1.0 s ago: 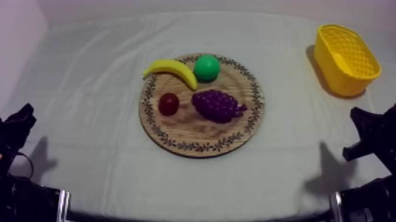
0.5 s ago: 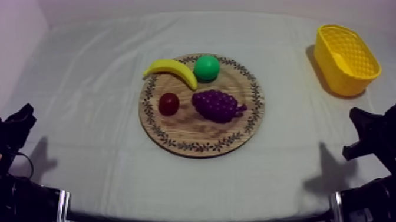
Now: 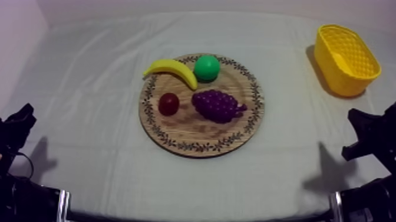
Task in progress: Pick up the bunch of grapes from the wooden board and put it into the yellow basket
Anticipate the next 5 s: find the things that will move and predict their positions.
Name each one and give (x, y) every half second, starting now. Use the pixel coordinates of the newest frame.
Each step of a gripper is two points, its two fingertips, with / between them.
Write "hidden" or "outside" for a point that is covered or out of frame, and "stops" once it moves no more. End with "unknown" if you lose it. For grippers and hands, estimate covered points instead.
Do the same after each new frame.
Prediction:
purple bunch of grapes: (217, 106) (217, 106) (217, 106) (217, 106) (217, 106) (217, 106) (217, 106) (217, 105) (217, 105) (231, 92) (284, 54)
robot's right gripper: (358, 117)/(358, 117) (363, 90)/(363, 90) (357, 33)/(358, 33) outside (283, 18)/(287, 10) (248, 54)/(261, 19) (234, 87)/(243, 54) (225, 107)/(233, 76) (223, 119)/(230, 89) (239, 109)/(243, 85) (288, 55)/(300, 35)

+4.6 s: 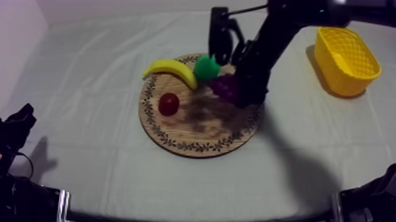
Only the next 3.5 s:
purple bunch of grapes: (235, 89) (296, 45) (337, 31) (341, 54) (338, 63) stops
robot's right gripper: (246, 103)/(251, 79) (301, 44)/(315, 27) (346, 37)/(364, 32) (345, 43)/(371, 40) (357, 34)/(384, 31) (381, 43)/(386, 42) (374, 86)/(374, 85) (361, 115)/(361, 115)

